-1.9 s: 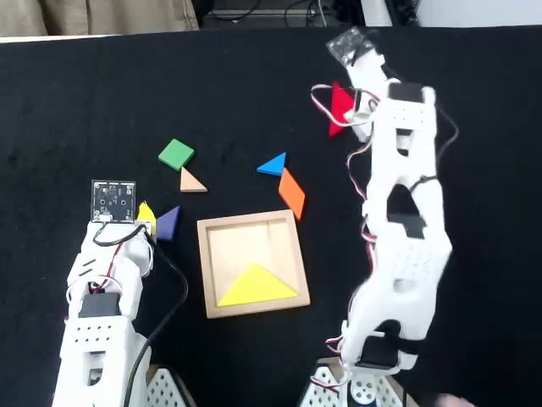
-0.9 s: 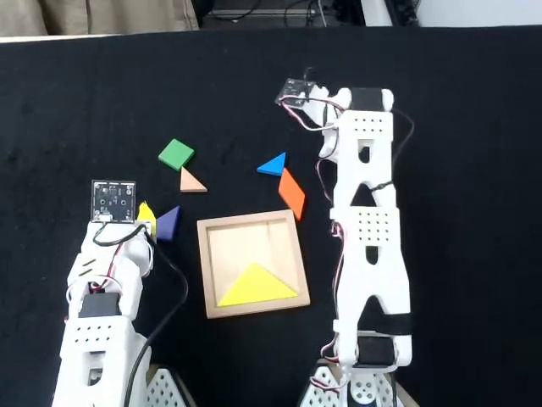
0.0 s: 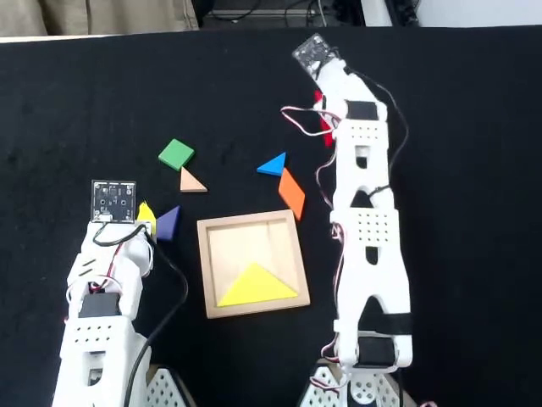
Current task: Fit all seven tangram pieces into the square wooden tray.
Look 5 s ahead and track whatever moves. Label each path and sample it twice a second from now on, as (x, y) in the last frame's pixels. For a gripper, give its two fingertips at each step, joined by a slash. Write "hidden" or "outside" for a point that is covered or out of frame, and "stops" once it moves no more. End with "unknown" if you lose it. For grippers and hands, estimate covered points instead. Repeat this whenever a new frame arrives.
red triangle: (331, 116) (323, 202) (323, 202) (323, 202) (323, 202) (324, 202) (324, 202) (322, 201) (320, 200) (316, 178) (252, 208)
orange parallelogram: (291, 193) (291, 195) (291, 195) (291, 195) (291, 195) (291, 195) (291, 195) (287, 197) (284, 198) (279, 201) hidden
right gripper: (327, 117)/(340, 107) (334, 153)/(346, 142) (326, 172)/(342, 159) (318, 191)/(338, 175) (312, 207)/(336, 188) (314, 205)/(337, 189) (314, 204)/(338, 190) (310, 204)/(336, 189) (307, 204)/(334, 189) (302, 187)/(326, 172) (240, 220)/(263, 207)

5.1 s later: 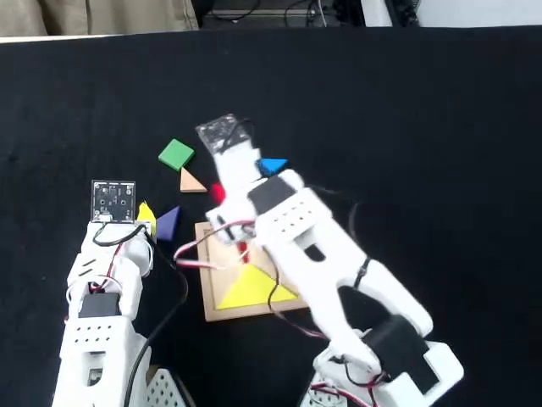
red triangle: (239, 214) (224, 237) (227, 251) (208, 256) (190, 260) (190, 260) (190, 260) (190, 260) hidden hidden (164, 259)
left gripper: (145, 202)/(139, 206) (145, 202)/(139, 206) (145, 202)/(139, 206) (145, 202)/(139, 206) (145, 202)/(139, 206) (120, 202)/(114, 207) (123, 240)/(91, 244) (49, 274)/(38, 280) (47, 276)/(37, 283) (57, 270)/(44, 276) (111, 243)/(84, 244)
right gripper: (227, 227)/(251, 214) (210, 248)/(237, 234) (213, 261)/(240, 248) (211, 252)/(238, 238) (209, 242)/(235, 229) (211, 244)/(232, 226) (196, 253)/(216, 231) (186, 280)/(203, 257) (179, 303)/(190, 273) (180, 289)/(192, 259) (225, 228)/(245, 206)

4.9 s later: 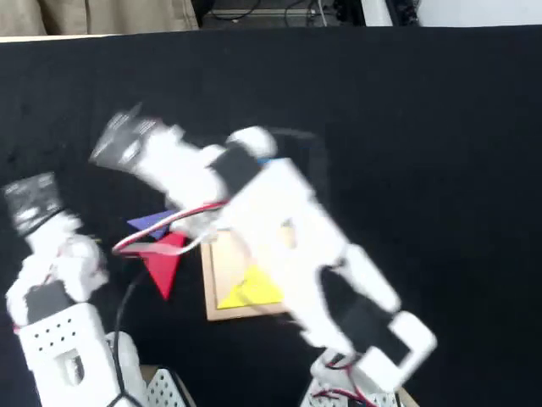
left gripper: (95, 242)/(69, 246) (177, 247)/(141, 236) (169, 266)/(137, 247) (175, 254)/(143, 241) (179, 253)/(145, 240) (181, 259)/(145, 241) (182, 263)/(146, 242) (183, 263)/(147, 242) (184, 264)/(147, 242) (182, 263)/(150, 243) (190, 264)/(160, 243)
right gripper: (197, 236)/(216, 212) (335, 195)/(361, 181) (332, 210)/(356, 202) (331, 214)/(356, 205) stops

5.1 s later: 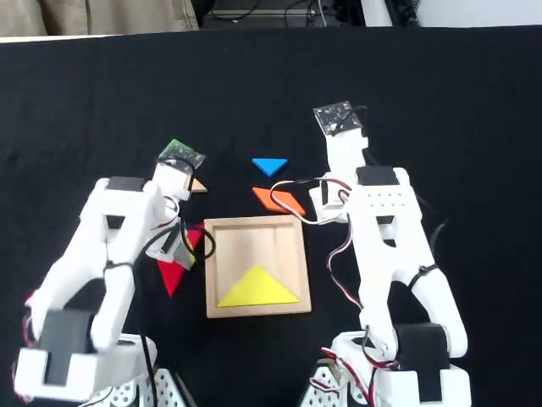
red triangle: (176, 256) (177, 238) (236, 194) (236, 194) (227, 200) (216, 208) (205, 216) (197, 220) (190, 224) (184, 229) (162, 250)
square wooden tray: (256, 266) (256, 266) (256, 266) (256, 266) (256, 269) (255, 273) (255, 277) stops
left gripper: (193, 265)/(163, 242) (193, 248)/(163, 227) (208, 232)/(193, 218) (208, 217)/(192, 203) (212, 213)/(194, 199) (217, 212)/(197, 197) (223, 211)/(199, 195) (223, 201)/(199, 188) (221, 190)/(198, 178) (216, 220)/(191, 205) (197, 261)/(169, 236)
right gripper: (330, 217)/(356, 209) (330, 217)/(356, 209) (352, 214)/(378, 209) stops

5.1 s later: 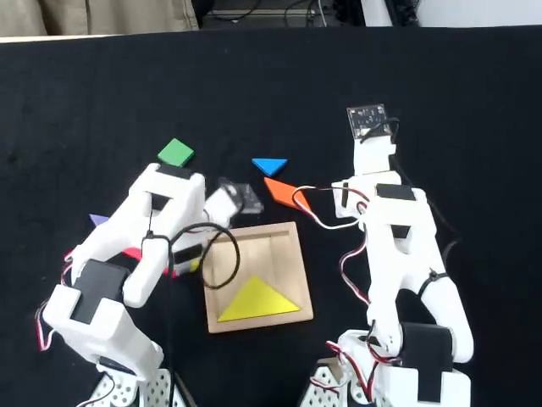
red triangle: (158, 254) (152, 260) (149, 263) stops
left gripper: (193, 269)/(165, 242) (160, 258)/(137, 241) (148, 248)/(121, 248) (165, 234)/(122, 261) (176, 226)/(127, 271) (178, 236)/(129, 278) (173, 237)/(124, 277) (172, 238)/(126, 274) (172, 239)/(126, 273) (174, 240)/(126, 273) (169, 242)/(126, 272)
right gripper: (350, 217)/(375, 212) (350, 217)/(375, 212) (349, 218)/(375, 213) (349, 220)/(374, 215) (346, 222)/(371, 216) (341, 225)/(366, 218) stops

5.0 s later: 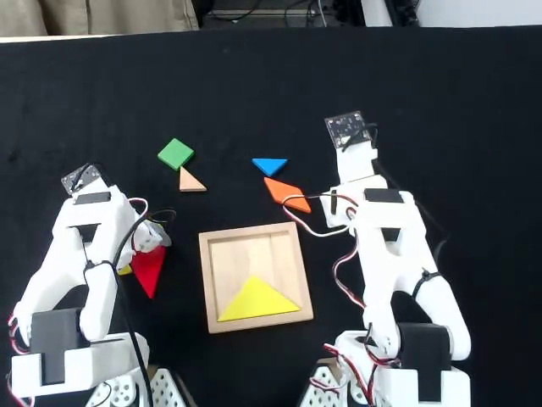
red triangle: (148, 263) (163, 265) (195, 259) (218, 273) (224, 273) (229, 273) (233, 274) (235, 276) (227, 286) (224, 290) (224, 290)
left gripper: (169, 242)/(126, 272) (188, 247)/(141, 266) (229, 239)/(176, 258) (252, 258)/(202, 265) (255, 258)/(206, 265) (269, 250)/(217, 258) (286, 240)/(229, 250) (297, 232)/(237, 242) (289, 230)/(231, 237) (224, 194)/(164, 203) (120, 216)/(83, 227)
right gripper: (340, 226)/(366, 219) (340, 226)/(366, 219) (340, 226)/(366, 219) (343, 226)/(368, 219) (343, 226)/(368, 219) (346, 225)/(372, 218) (351, 223)/(376, 217) (354, 222)/(379, 216) (354, 222)/(379, 216) (347, 231)/(372, 224) (307, 265)/(330, 253)

